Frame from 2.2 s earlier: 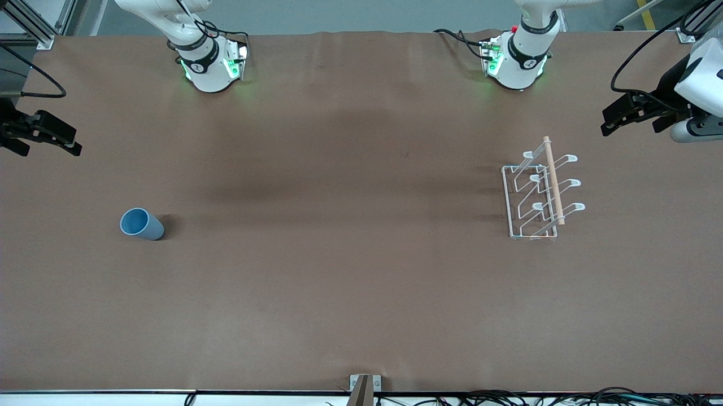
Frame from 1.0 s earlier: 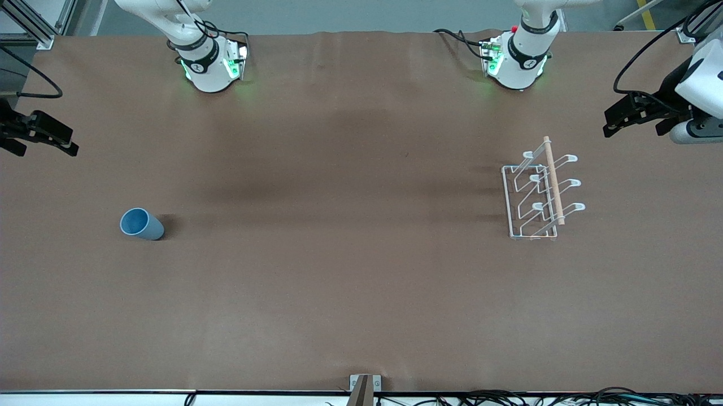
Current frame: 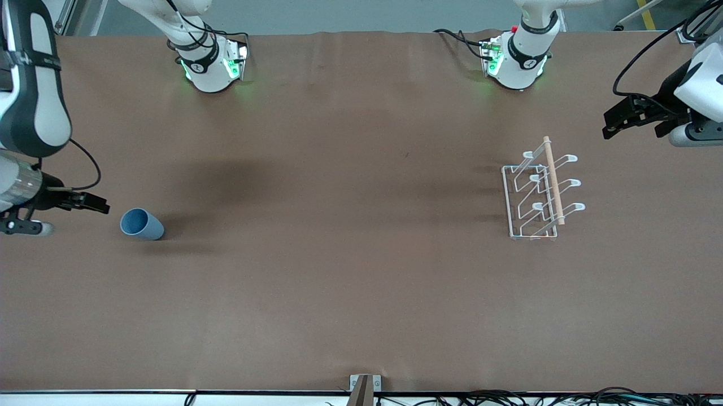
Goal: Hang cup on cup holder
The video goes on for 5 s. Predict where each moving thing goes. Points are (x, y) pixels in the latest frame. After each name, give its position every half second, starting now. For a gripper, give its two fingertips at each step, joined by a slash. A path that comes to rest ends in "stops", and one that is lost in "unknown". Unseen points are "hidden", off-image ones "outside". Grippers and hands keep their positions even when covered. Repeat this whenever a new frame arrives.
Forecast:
blue cup: (141, 224) (141, 224) (141, 224) (141, 224) (162, 214) (184, 203) (255, 184) (315, 156) (343, 128) (344, 120) (345, 116)
robot's left gripper: (607, 135)/(655, 133) (606, 136)/(654, 134) (606, 136)/(654, 134) (605, 136)/(654, 134) (604, 136)/(652, 134) (600, 135)/(648, 134) (482, 105)/(529, 121) (382, 85)/(417, 113) (351, 97)/(373, 132) (346, 112)/(363, 147) (342, 105)/(356, 141)
robot's right gripper: (70, 206)/(104, 210) (99, 213)/(129, 216) (112, 219)/(137, 221) (126, 221)/(134, 222) (135, 222)/(136, 222) (169, 205)/(170, 205) (249, 188)/(250, 188) (308, 161)/(308, 160) (334, 133)/(335, 132) (335, 127)/(336, 126) (338, 124)/(339, 123)

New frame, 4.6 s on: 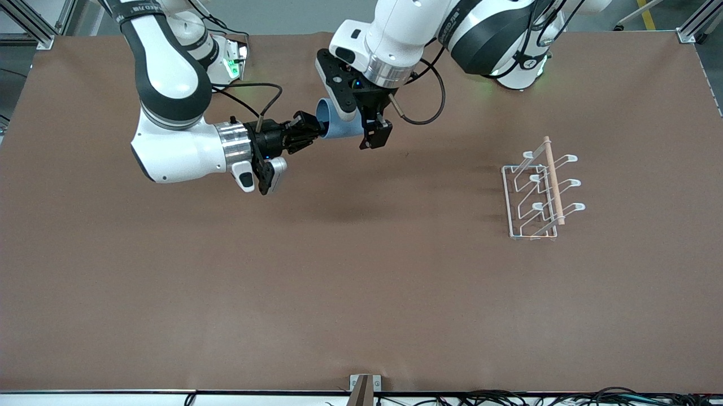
blue cup: (343, 120) (345, 116) (348, 113) (349, 113) (355, 118) (407, 144) (493, 173) (559, 185) (567, 190) (562, 195) (558, 200)
robot's left gripper: (346, 111)/(363, 147) (341, 103)/(356, 140) (346, 94)/(356, 131) (353, 95)/(361, 131) (358, 103)/(366, 133) (407, 125)/(419, 154) (498, 156)/(511, 184) (558, 167)/(571, 196) (556, 184)/(563, 213) stops
robot's right gripper: (335, 127)/(336, 125) (339, 123)/(339, 122) (342, 121)/(343, 119) (343, 120)/(343, 119) (342, 122)/(345, 118) (325, 145)/(337, 125) (250, 191)/(272, 175) (159, 200)/(188, 188) (111, 198)/(149, 188) (103, 190)/(148, 184) (81, 178)/(128, 174)

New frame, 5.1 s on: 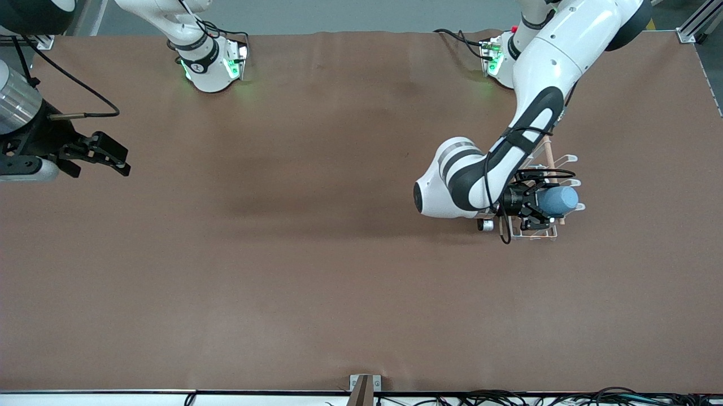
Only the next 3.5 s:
blue cup: (557, 201) (532, 212) (524, 212) stops
robot's left gripper: (560, 187)/(564, 215) (555, 185)/(562, 219) (560, 182)/(583, 209) (542, 167)/(584, 178) (512, 172)/(559, 168) (558, 151)/(608, 145) (597, 124)/(647, 122) unknown
robot's right gripper: (81, 174)/(127, 173) (72, 147)/(118, 151) (69, 139)/(115, 141) (58, 140)/(105, 142) (49, 142)/(96, 145) stops

